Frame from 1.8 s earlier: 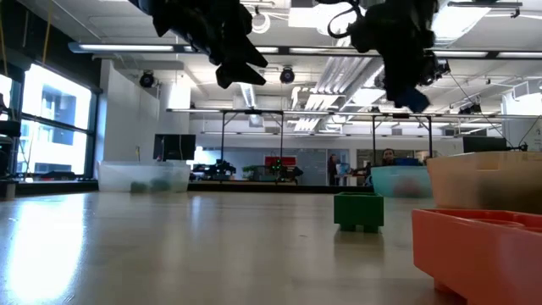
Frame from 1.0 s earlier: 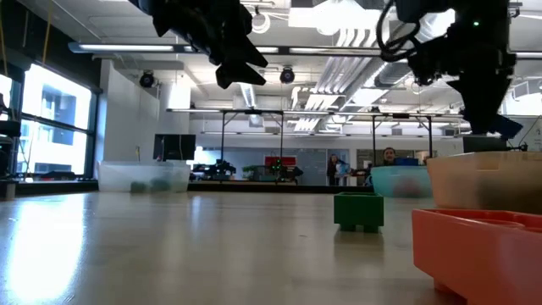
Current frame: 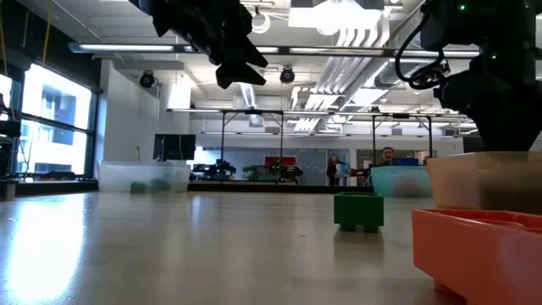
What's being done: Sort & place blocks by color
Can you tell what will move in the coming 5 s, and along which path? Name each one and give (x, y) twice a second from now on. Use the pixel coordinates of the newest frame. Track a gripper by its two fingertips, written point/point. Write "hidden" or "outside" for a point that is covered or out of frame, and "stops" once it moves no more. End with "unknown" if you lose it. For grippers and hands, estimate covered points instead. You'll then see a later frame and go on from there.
green block: (358, 212) (358, 212) (358, 212) (358, 212) (358, 212) (358, 212) (358, 212) (358, 212) (358, 212) (355, 211) (346, 210)
robot's left gripper: (264, 81)/(266, 66) (262, 81)/(264, 66) (234, 84)/(237, 73) (199, 68)/(207, 51) (167, 67)/(178, 47) (164, 65)/(176, 43) (164, 67)/(177, 47) (165, 70)/(178, 51) stops
robot's right gripper: (495, 162)/(513, 163) (445, 130)/(465, 138) (360, 74)/(374, 93) (329, 30)/(338, 56) outside/(313, 3) outside/(297, 22) (337, 43)/(307, 59) (370, 125)/(320, 126) (389, 184)/(332, 176) (393, 216)/(334, 206) (379, 221)/(351, 216)

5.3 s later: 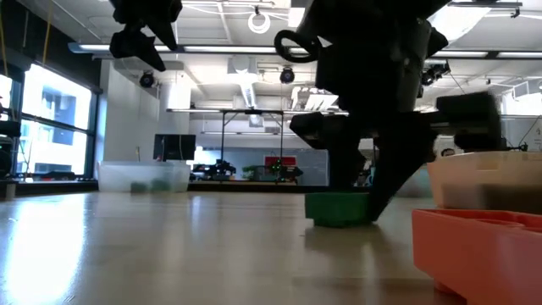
green block: (340, 209) (303, 144) (266, 78) (229, 13) (226, 1) hidden hidden hidden hidden (192, 73) (172, 124)
robot's left gripper: (166, 70)/(178, 53) (174, 67)/(178, 52) (204, 44)/(205, 36) (203, 27)/(203, 21) (201, 14)/(198, 5) outside outside outside (220, 1)/outside (190, 66)/(192, 65) (171, 121)/(175, 121)
robot's right gripper: (367, 218)/(345, 214) (280, 158)/(272, 155) (248, 75)/(247, 76) (238, 26)/(239, 29) (222, 2)/(225, 5) (223, 4)/(226, 7) outside outside/(223, 1) (223, 5)/(229, 15) (237, 29)/(246, 39) (240, 31)/(248, 42)

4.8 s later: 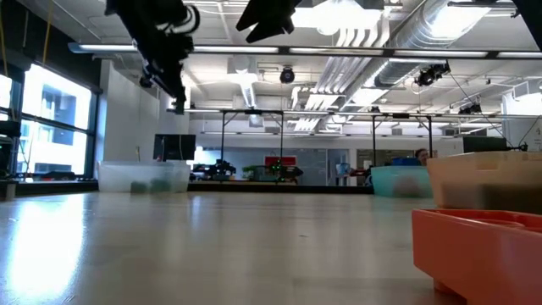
green block: (179, 105) (165, 145) (159, 161) (157, 169) (155, 177) stops
robot's left gripper: (179, 96)/(182, 96) (165, 141)/(169, 141) (149, 154)/(154, 156) (146, 158)/(152, 162) (144, 157)/(153, 161) (164, 128)/(173, 128) (177, 100)/(187, 90) (152, 85)/(163, 73) stops
robot's right gripper: (238, 30)/(247, 41) (240, 31)/(249, 42) (242, 33)/(251, 45) (249, 33)/(258, 48) (252, 27)/(261, 44) (254, 10)/(258, 34) outside outside outside (473, 4)/outside outside/(369, 141)

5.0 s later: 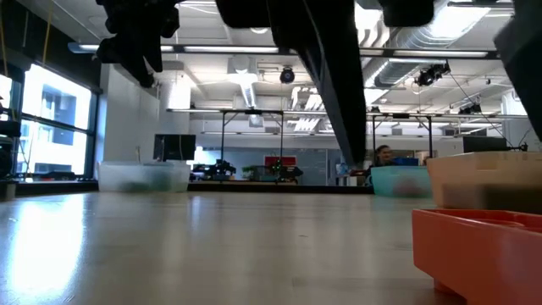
red block: (489, 258) (489, 258) (499, 251) (420, 211) (341, 171) (313, 159) (307, 135) (322, 109) (340, 100) (362, 113) (388, 133)
robot's left gripper: (151, 85)/(163, 73) (151, 85)/(163, 73) (151, 84)/(162, 73) (151, 84)/(162, 73) (152, 84)/(162, 73) (155, 87)/(165, 82) (157, 88)/(167, 87) (160, 88)/(168, 89) stops
robot's right gripper: outside/(375, 152) outside/(420, 260) (522, 240)/(457, 240) (401, 167)/(365, 168) (375, 167)/(351, 169) (337, 168)/(324, 169) (315, 133)/(310, 133) (334, 106)/(333, 106) (350, 102)/(351, 101) (360, 109)/(363, 107) (396, 133)/(400, 130)

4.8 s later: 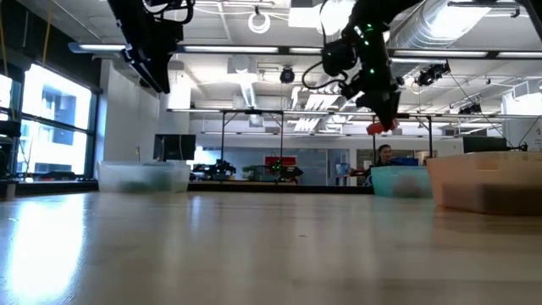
red block: (382, 126) (397, 142) (412, 159) (411, 181) stops
robot's left gripper: (159, 91)/(166, 92) (162, 92)/(169, 92) (162, 91)/(170, 92) (165, 92)/(173, 91) (174, 72)/(180, 63) (160, 65)/(162, 50) (146, 59)/(143, 41) (153, 88)/(153, 72) (153, 103)/(156, 90) stops
robot's right gripper: (389, 127)/(391, 124) (408, 145)/(414, 143) (419, 166)/(427, 165) (413, 167)/(431, 165) (370, 131)/(386, 135) (342, 87)/(356, 96) (338, 83)/(352, 93) (357, 73)/(370, 82) (398, 27)/(408, 37) (404, 55)/(408, 71) (400, 76)/(398, 96)

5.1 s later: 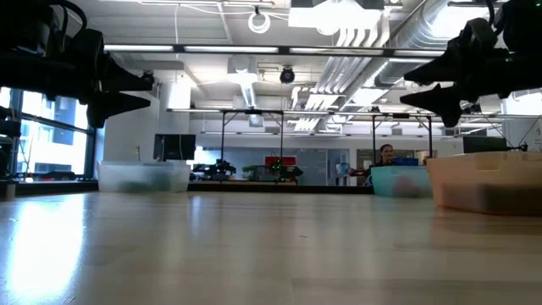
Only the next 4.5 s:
robot's right gripper: (402, 80)/(399, 100) (414, 86)/(410, 105) (422, 99)/(419, 116) stops

